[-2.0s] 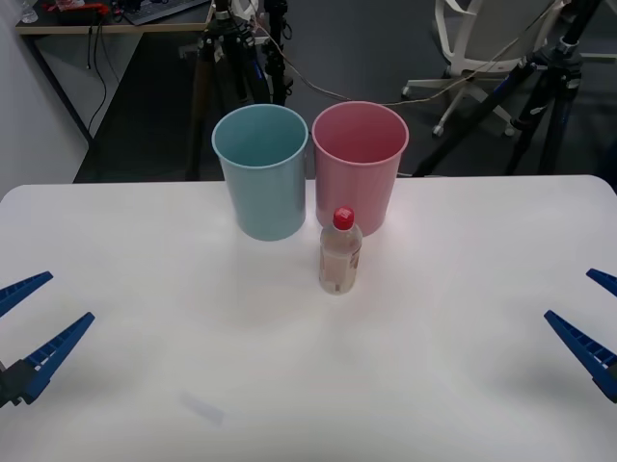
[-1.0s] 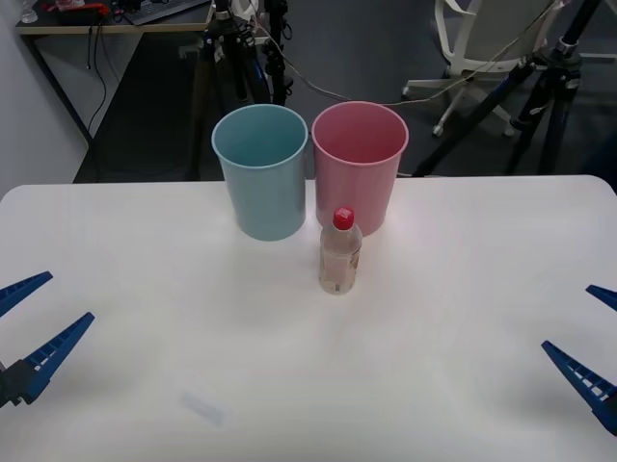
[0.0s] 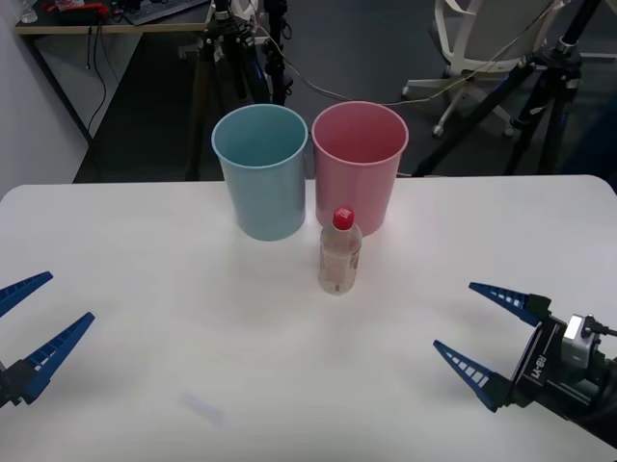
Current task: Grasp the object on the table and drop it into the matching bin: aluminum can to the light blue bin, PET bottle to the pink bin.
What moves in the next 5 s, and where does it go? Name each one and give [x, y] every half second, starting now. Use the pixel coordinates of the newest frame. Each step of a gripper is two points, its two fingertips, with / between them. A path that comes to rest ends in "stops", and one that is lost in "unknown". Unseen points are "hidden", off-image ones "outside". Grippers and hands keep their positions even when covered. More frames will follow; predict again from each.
clear PET bottle with red cap: [340, 252] [340, 252] [340, 252] [340, 252] [340, 252] [340, 252] [340, 252] [344, 251] [350, 254] [368, 253] [402, 242]
right gripper: [435, 343]/[470, 285] [396, 327]/[430, 274] [359, 312]/[393, 262] [342, 295]/[379, 251] [325, 279]/[365, 240] [315, 264]/[359, 229] [308, 255]/[354, 220] [319, 249]/[356, 228] [329, 251]/[362, 234] [347, 248]/[380, 233] [378, 238]/[414, 224]

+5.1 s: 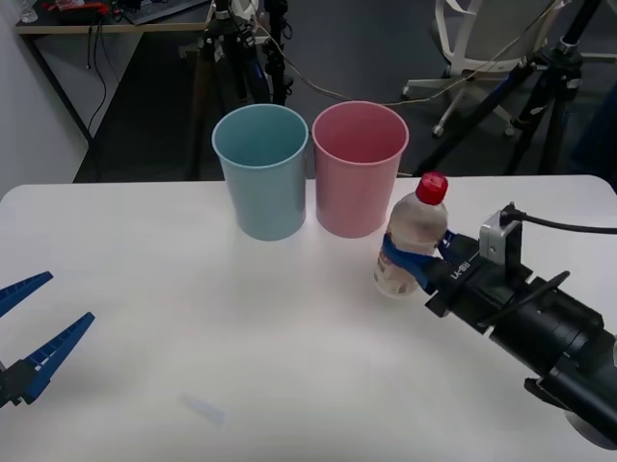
clear PET bottle with red cap: [412, 238] [426, 205] [423, 134] [409, 73] [390, 47] [375, 49] [363, 92] [351, 153] [351, 178] stops
right gripper: [387, 235]/[424, 221] [397, 205]/[439, 193] [391, 138]/[435, 125] [380, 73]/[421, 59] [366, 42]/[402, 28] [352, 43]/[387, 30] [339, 47]/[382, 30] [327, 50]/[381, 27] [322, 48]/[377, 24] [332, 55]/[392, 29] [367, 82]/[430, 52]

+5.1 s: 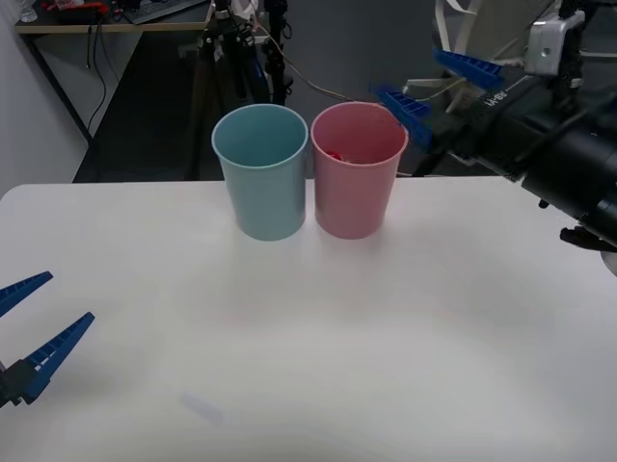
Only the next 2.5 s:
right gripper: [372, 86]/[436, 55] [407, 136]/[467, 105] [442, 186]/[498, 154] [470, 239]/[525, 207] [480, 287]/[536, 251] [480, 307]/[535, 267]

